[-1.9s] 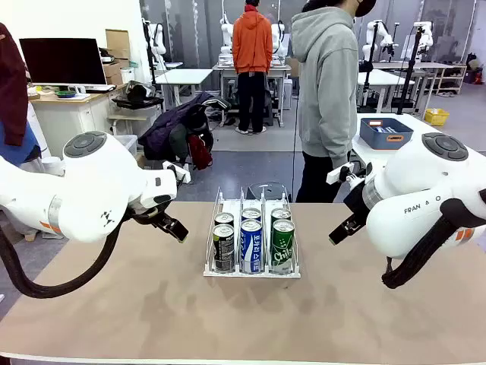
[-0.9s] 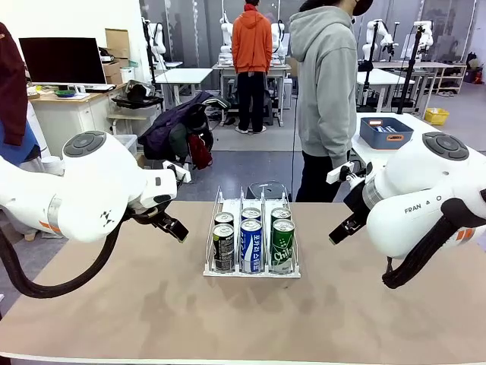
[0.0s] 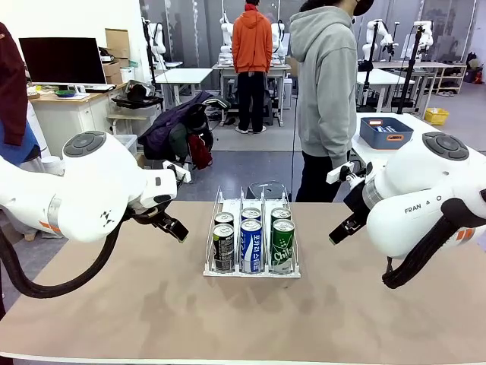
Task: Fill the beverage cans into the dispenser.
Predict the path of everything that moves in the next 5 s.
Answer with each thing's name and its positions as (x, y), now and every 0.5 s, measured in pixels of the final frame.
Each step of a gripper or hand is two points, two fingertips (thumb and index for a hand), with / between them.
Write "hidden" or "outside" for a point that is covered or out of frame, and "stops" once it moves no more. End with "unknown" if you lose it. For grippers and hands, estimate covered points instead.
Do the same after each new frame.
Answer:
robot's left gripper: (182, 241)/(159, 226) (197, 234)/(175, 222) (198, 188)/(182, 187) (180, 153)/(165, 153) (181, 149)/(166, 148) (180, 136)/(166, 136) (165, 105)/(158, 108) (153, 104)/(156, 102) (152, 104)/(156, 102) (133, 97)/(142, 91) (126, 87)/(133, 80)
robot's right gripper: (356, 225)/(333, 241) (340, 221)/(320, 236) (357, 186)/(343, 199) (390, 141)/(380, 149) (397, 134)/(385, 142) (397, 130)/(386, 137) (414, 108)/(402, 110) (432, 90)/(422, 90) (434, 90)/(423, 90) (442, 94)/(433, 95) (446, 89)/(437, 91)

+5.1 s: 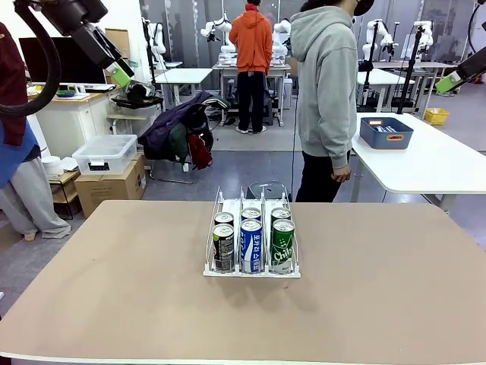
blue plastic basket: (386, 133) (386, 133) (386, 133) (386, 133) (386, 133) (386, 133) (386, 133) (386, 133) (386, 133) (386, 126) (384, 101)
hand on the left: (349, 176)/(345, 181) (349, 176)/(345, 181) (349, 176)/(345, 181) (349, 176)/(345, 181) (349, 176)/(345, 181) (349, 176)/(345, 181) (349, 176)/(345, 181) (349, 176)/(345, 181) (388, 123)/(387, 132) (396, 128)/(392, 138) (388, 101)/(385, 112)
robot's left gripper: (126, 87)/(131, 79) (132, 95)/(130, 86) (134, 91)/(129, 85) (134, 86)/(124, 83) (147, 101)/(136, 99) stops
robot's right gripper: (447, 88)/(437, 90) (446, 88)/(435, 89) (442, 89)/(432, 90) (438, 82)/(428, 85) stops

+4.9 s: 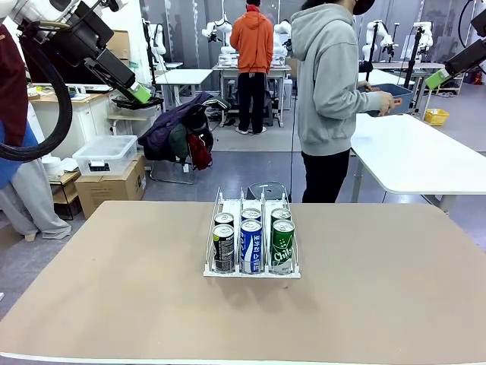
blue plastic basket: (386, 100) (377, 109) (359, 121) (304, 133) (257, 137) (246, 139) (254, 141) (262, 142) (262, 138) (253, 135) (240, 137)
green soda can: hidden hidden hidden hidden (245, 133) (249, 134) (254, 135) (266, 129) (291, 85) (325, 70) (351, 89)
hand on the left: (393, 100)/(390, 111) (366, 107)/(364, 118) (332, 115)/(332, 130) (265, 118)/(265, 135) (218, 122)/(212, 135) (207, 127)/(200, 138) (213, 125)/(207, 137) (223, 128)/(217, 139) (223, 125)/(217, 136) (216, 123)/(208, 133) (204, 125)/(194, 135)
hand on the right: (369, 87)/(373, 89) (378, 97)/(382, 98) (373, 108)/(380, 108) (332, 118)/(342, 120) (295, 121)/(303, 130) (286, 122)/(293, 133) (280, 106)/(282, 117) (266, 114)/(268, 130) (286, 81)/(283, 85) (312, 70)/(319, 74) (330, 89)/(346, 103)

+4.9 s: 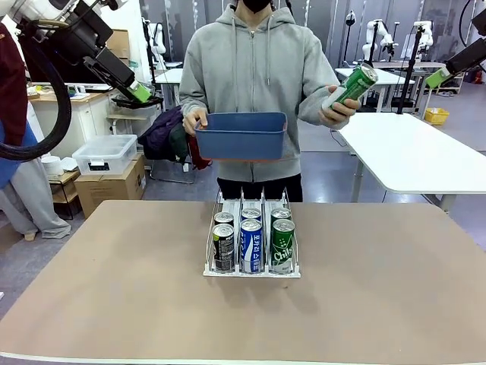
blue plastic basket: (241, 136) (235, 140) (244, 139) (248, 140) stops
green soda can: (349, 88) (355, 94) (368, 104) (375, 108) (377, 105) (377, 105) (376, 106) (377, 105) (377, 106) stops
blue and white can: hidden (238, 142) hidden (254, 143) hidden hidden (255, 142) (256, 142) (256, 143) hidden hidden
hand on the left: (205, 125)/(195, 135) (199, 127)/(190, 138) (207, 126)/(197, 138) (211, 127)/(202, 138) stops
hand on the right: (329, 88)/(345, 102) (337, 93)/(352, 106) (348, 102)/(364, 117) (354, 105)/(371, 121) stops
robot's right gripper: (438, 82)/(428, 85) (438, 82)/(428, 85) (433, 87)/(422, 89) (411, 93)/(401, 96) (403, 91)/(394, 94) (392, 96)/(383, 99) (387, 99)/(378, 102) (385, 101)/(378, 104) (381, 104)/(378, 105) stops

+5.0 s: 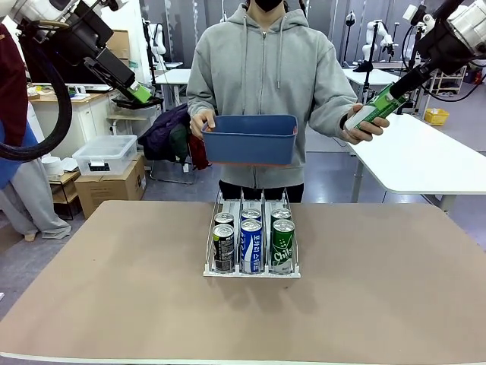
blue plastic basket: (250, 140) (246, 140) (245, 141) (257, 136) (269, 131) stops
green soda can: (376, 109) (376, 112) (376, 113) (369, 124) (362, 135) (347, 161) (331, 187) (330, 195) (327, 209) (323, 224) (299, 236)
hand on the left: (212, 126)/(203, 138) (208, 126)/(199, 138) (206, 129)/(197, 140) (217, 124)/(210, 136) (228, 119)/(223, 131) (233, 116)/(229, 129) stops
hand on the right: (356, 106)/(374, 121) (358, 87)/(406, 136) (367, 107)/(412, 144) (347, 108)/(377, 137) (328, 110)/(342, 130) (314, 110)/(320, 126) stops
robot's right gripper: (382, 105)/(377, 107) (382, 106)/(377, 108) (382, 106)/(377, 108) (384, 109)/(378, 110) (380, 117)/(371, 119) (353, 153)/(342, 155) (334, 181)/(327, 184) (338, 183)/(329, 187) (336, 199)/(322, 204) (333, 212)/(315, 218) (309, 223)/(294, 233)

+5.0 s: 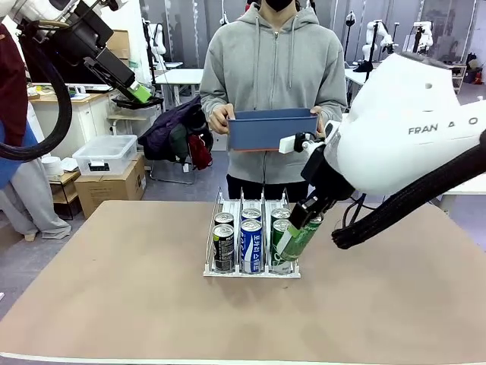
green soda can: (299, 236) (298, 240) (299, 243) (299, 244) (297, 241) (291, 241) (285, 240) (283, 242) (284, 245) stops
green soda can: (283, 246) (283, 246) (283, 246) (280, 245) (276, 242) (277, 237) stops
green soda can: (280, 233) (280, 233) (280, 233) (280, 231) (280, 228) (280, 224) stops
robot's right gripper: (309, 223)/(294, 233) (306, 229)/(293, 239) (308, 231)/(295, 241) (305, 232)/(293, 242) (304, 229)/(291, 238) (300, 225)/(286, 234) (291, 229)/(278, 237) (287, 230)/(275, 240) (292, 234)/(281, 244) (295, 225)/(276, 240) (301, 215)/(281, 229)

